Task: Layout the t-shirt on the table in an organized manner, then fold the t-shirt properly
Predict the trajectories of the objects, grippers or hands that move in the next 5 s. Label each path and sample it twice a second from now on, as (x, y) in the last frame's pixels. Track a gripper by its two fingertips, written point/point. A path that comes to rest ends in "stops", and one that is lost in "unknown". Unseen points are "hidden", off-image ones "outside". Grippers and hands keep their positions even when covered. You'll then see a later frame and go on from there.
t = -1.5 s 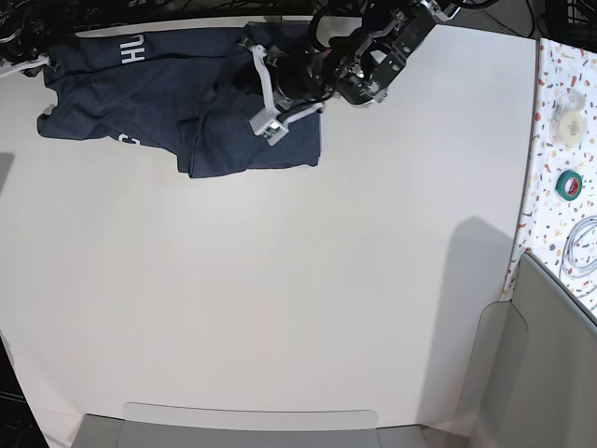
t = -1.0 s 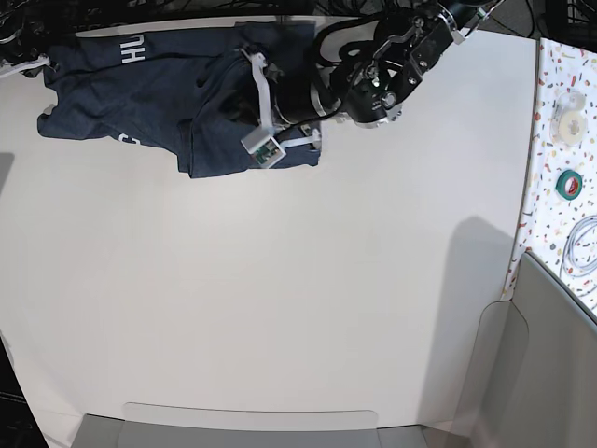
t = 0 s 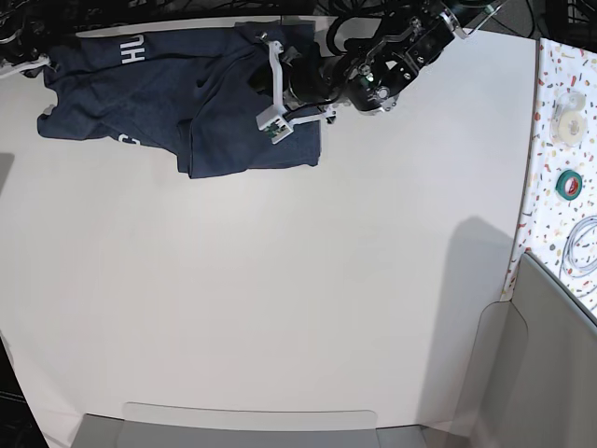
navy t-shirt with white lettering: (190, 95) (190, 95) (190, 95) (190, 95) (190, 95) (190, 95) (190, 95) (190, 95) (190, 95) (195, 95) (212, 96)
robot's left gripper: (253, 80)/(252, 79) (205, 57)/(204, 56) (202, 98)/(201, 97) (239, 56)/(238, 55) (195, 56)/(194, 55) (209, 62)/(208, 61) (218, 64)/(217, 63) (220, 66)/(220, 65) (228, 76)/(227, 75) (227, 76)/(227, 75) (347, 106)/(346, 106)
robot's right gripper: (43, 69)/(43, 69) (43, 69)/(43, 69) (43, 68)/(43, 68) (49, 74)/(49, 74) (50, 74)/(50, 74) (26, 96)/(24, 96) (46, 93)/(33, 84) (64, 105)/(53, 96) (72, 103)/(61, 95) (94, 106)/(82, 101) (94, 95)/(93, 95)

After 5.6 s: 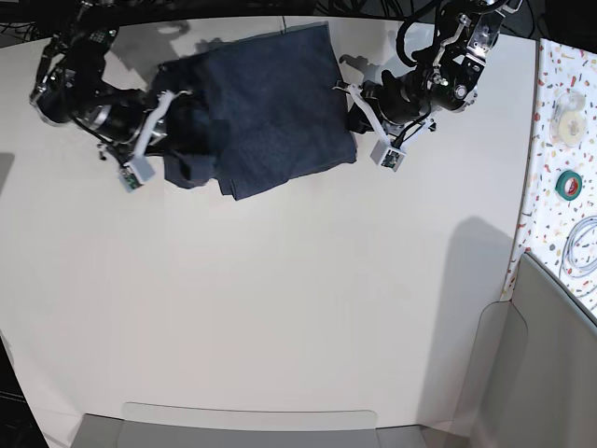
navy t-shirt with white lettering: (261, 110) (270, 114) (271, 118) (267, 122) (263, 124) (254, 126) (249, 128) stops
robot's left gripper: (353, 98)/(352, 98) (348, 101)/(347, 100) (336, 99)/(335, 99) (334, 101)/(333, 101) (333, 103)/(332, 103) (332, 108)/(331, 108) (328, 112)/(327, 112) stops
robot's right gripper: (194, 139)/(192, 141) (275, 140)/(272, 143) (288, 136)/(286, 139) (321, 128)/(309, 161) (272, 169)/(249, 201) (225, 189)/(193, 207) (219, 185)/(188, 204) (213, 176)/(184, 193) (222, 175)/(188, 196) (207, 172)/(172, 191) (224, 165)/(208, 177)

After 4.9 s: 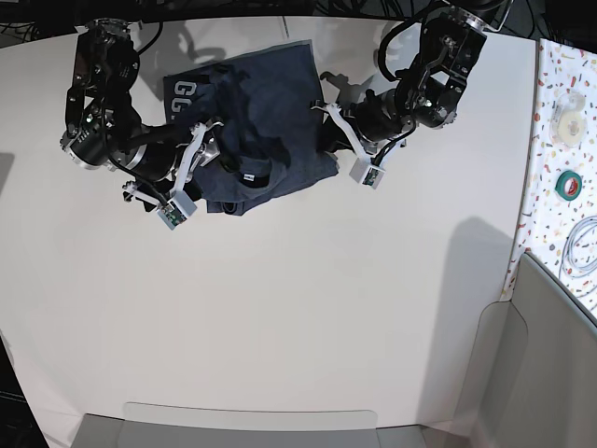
robot's right gripper: (232, 160)/(201, 182) (260, 162)/(260, 162) (281, 170)/(278, 173) (126, 172)/(124, 172) (155, 132)/(155, 132) (209, 139)/(209, 139) (228, 135)/(227, 135) (180, 161)/(179, 161) (145, 178)/(145, 178) (210, 188)/(209, 188) (170, 186)/(169, 186)

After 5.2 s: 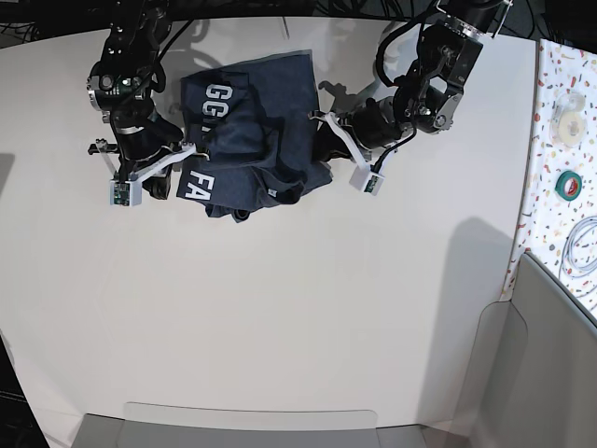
navy t-shirt with white lettering: (254, 133) (259, 133) (258, 133) (258, 135) (258, 135) (265, 135) (274, 134) (276, 133) (272, 130) (257, 146) (252, 155)
robot's left gripper: (324, 118)/(324, 118) (324, 118)/(324, 118) (325, 118)/(324, 118) (325, 118)/(324, 117) (335, 121)/(334, 121) (390, 126)/(377, 125) (390, 123)/(377, 122) (378, 123)/(378, 123) (288, 70)/(288, 69) (299, 113)/(298, 113) (307, 157)/(306, 157)
robot's right gripper: (170, 187)/(169, 187) (224, 188)/(224, 188) (224, 203)/(224, 203) (268, 177)/(268, 177) (261, 172)/(260, 172) (271, 161)/(270, 162) (322, 149)/(322, 149) (237, 227)/(237, 227) (240, 222)/(240, 223) (195, 175)/(194, 175) (186, 128)/(185, 128)

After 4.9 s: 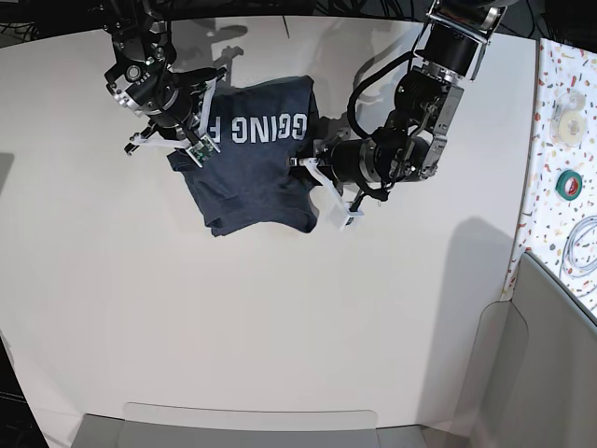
navy t-shirt with white lettering: (250, 155) (257, 157) (257, 157) (90, 149) (19, 151) stops
robot's left gripper: (307, 151)/(306, 151) (378, 203)/(376, 204) (403, 179)/(401, 180) (406, 172)/(404, 173) (403, 168)/(401, 169) (397, 186)/(395, 187) (517, 231)/(516, 231) (523, 65)/(518, 66) outside outside (402, 6)/(393, 3)
robot's right gripper: (197, 125)/(197, 125) (151, 185)/(150, 185) (263, 158)/(262, 158) (105, 139)/(104, 139) (38, 131)/(38, 131) (50, 219)/(50, 219) (152, 220)/(152, 220) (177, 35)/(177, 35) outside outside (250, 15)/(250, 15)

